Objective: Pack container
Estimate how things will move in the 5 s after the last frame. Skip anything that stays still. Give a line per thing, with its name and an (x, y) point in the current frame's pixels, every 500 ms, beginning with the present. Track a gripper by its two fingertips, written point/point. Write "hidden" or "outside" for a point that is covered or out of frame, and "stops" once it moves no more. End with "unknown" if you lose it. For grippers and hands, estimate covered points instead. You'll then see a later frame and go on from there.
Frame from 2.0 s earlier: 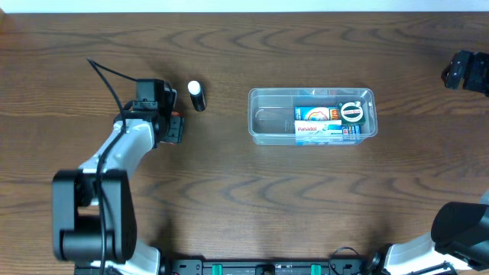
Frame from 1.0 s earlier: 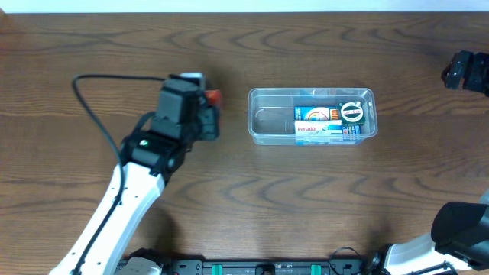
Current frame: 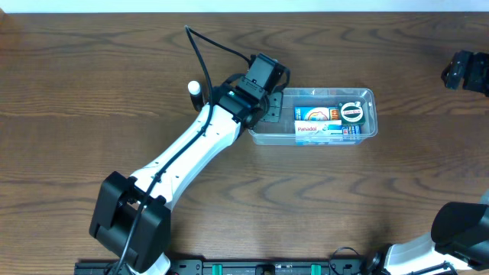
small red medicine box: (264, 99) (269, 106) (275, 112) (277, 116) (279, 121) (278, 123) stops
robot's left gripper: (258, 101)/(277, 104) (271, 107)/(289, 110) (269, 112)/(286, 113) (272, 114)/(288, 114) (274, 119)/(291, 119) (271, 119)/(295, 119) (275, 105)/(280, 105) (258, 113)/(258, 113) (263, 122)/(263, 122) stops

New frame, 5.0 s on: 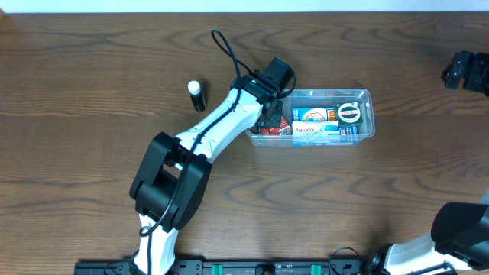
small red medicine box: (275, 125) (275, 125) (275, 125) (275, 125) (275, 125) (275, 125) (275, 125) (273, 125) (265, 130) stops
clear plastic container: (310, 118) (310, 118) (310, 118) (310, 118) (310, 118) (310, 118) (310, 118) (310, 118) (304, 121) stops
robot's left gripper: (262, 119)/(262, 119) (263, 117)/(264, 117) (267, 112)/(267, 112) (273, 108)/(273, 108) (292, 119)/(292, 119) (294, 112)/(295, 112) (293, 106)/(293, 107) (286, 114)/(287, 114) (280, 123)/(280, 123) (276, 123)/(277, 123) (270, 92)/(270, 93)

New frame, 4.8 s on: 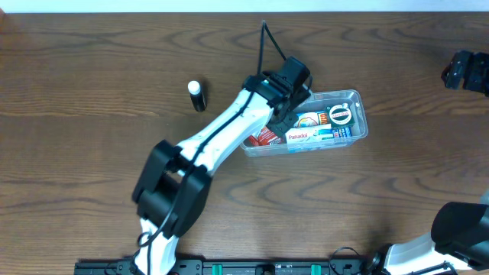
dark bottle with white cap: (197, 96) (197, 96) (197, 96) (197, 96) (197, 96) (197, 96) (197, 96) (196, 97) (205, 87) (234, 85) (274, 93)
robot's left gripper: (277, 118)/(278, 119) (198, 46)/(222, 49) (170, 49)/(197, 49) (176, 70)/(201, 67) (181, 79)/(202, 76) (185, 84)/(202, 82) (187, 86)/(199, 85) (188, 86)/(198, 85) (188, 71)/(198, 70) (235, 75)/(245, 75) (270, 80)/(280, 82)

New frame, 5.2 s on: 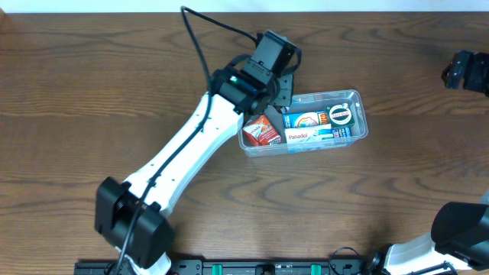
small red medicine box: (262, 131) (262, 131) (262, 131) (262, 131) (262, 131) (261, 131) (259, 132) (257, 132) (257, 132) (242, 134) (241, 134)
dark bottle with white cap: (277, 97) (277, 106) (278, 114) (278, 115) (277, 115) (276, 116) (275, 117) (274, 118) (274, 118) (260, 118) (258, 118)
clear plastic container: (302, 123) (302, 123) (302, 123) (302, 123) (301, 123) (299, 123) (297, 123) (294, 123) (294, 123) (278, 125) (277, 124)
white Panadol box: (309, 136) (309, 136) (309, 136) (308, 136) (307, 135) (304, 135) (302, 135) (300, 135) (300, 135) (285, 137) (283, 136)
flat blue box: (317, 126) (317, 126) (317, 126) (316, 126) (316, 125) (314, 125) (311, 125) (309, 125) (309, 125) (295, 127) (293, 126)
green box with white circle: (340, 116) (340, 116) (340, 116) (338, 115) (338, 115) (336, 115) (333, 115) (330, 115) (330, 115) (316, 116) (314, 116)
robot's left gripper: (273, 85)/(283, 86) (274, 93)/(284, 94) (277, 97)/(286, 98) (276, 97)/(286, 98) (275, 97)/(285, 98) (273, 96)/(283, 97) (270, 98)/(279, 99) (270, 99)/(279, 100) (269, 99)/(278, 100) (257, 100)/(266, 101) (256, 99)/(265, 102)

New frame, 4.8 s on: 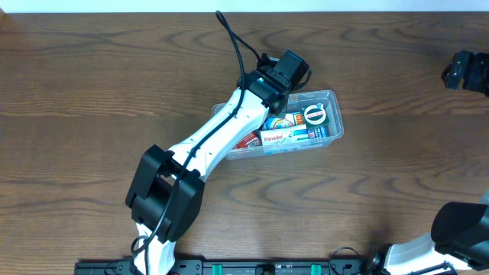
small red medicine box: (242, 134) (240, 133) (237, 130) (234, 127) (232, 125) (232, 125) (230, 126) (227, 126) stops
dark bottle with white cap: (260, 118) (257, 117) (253, 114) (250, 111) (248, 110) (247, 111) (245, 111) (243, 112) (243, 112) (241, 112) (238, 110)
clear plastic container: (278, 125) (276, 123) (273, 121) (270, 118) (268, 118) (268, 117) (265, 117) (262, 118) stops
white Panadol box: (284, 137) (282, 136) (279, 134) (276, 131) (274, 130) (273, 130) (269, 130) (266, 130) stops
flat blue box: (294, 127) (292, 126) (288, 124) (285, 122) (283, 121) (282, 121) (279, 121) (276, 121) stops
green box with white circle: (315, 116) (312, 115) (310, 114) (308, 112) (306, 111) (305, 111) (301, 111) stops
robot's left gripper: (256, 100)/(266, 102) (255, 96)/(263, 100) (261, 96)/(269, 101) (253, 91)/(261, 95) (253, 89)/(261, 93) (252, 89)/(260, 92) (247, 91)/(255, 96) (244, 92)/(252, 96) (265, 95)/(273, 100) (249, 88)/(258, 92) (239, 85)/(247, 88)

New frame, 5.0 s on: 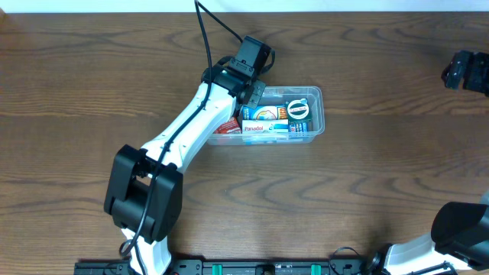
dark bottle with white cap: (238, 110) (243, 115) (248, 116) stops
white Panadol box: (265, 128) (271, 128) (277, 128) stops
flat blue box: (275, 119) (281, 119) (287, 120) stops
green box with white circle: (298, 111) (304, 112) (310, 113) stops
robot's left gripper: (239, 85)/(247, 88) (247, 88)/(255, 91) (246, 96)/(255, 98) (241, 98)/(258, 100) (196, 67)/(230, 66) (122, 64)/(160, 50) stops
robot's right gripper: (445, 74)/outside (445, 74)/outside (445, 74)/outside (445, 75)/outside (445, 74)/outside (445, 74)/outside (445, 74)/outside (445, 74)/outside (436, 67)/outside (421, 152)/outside (383, 198)/(442, 181)

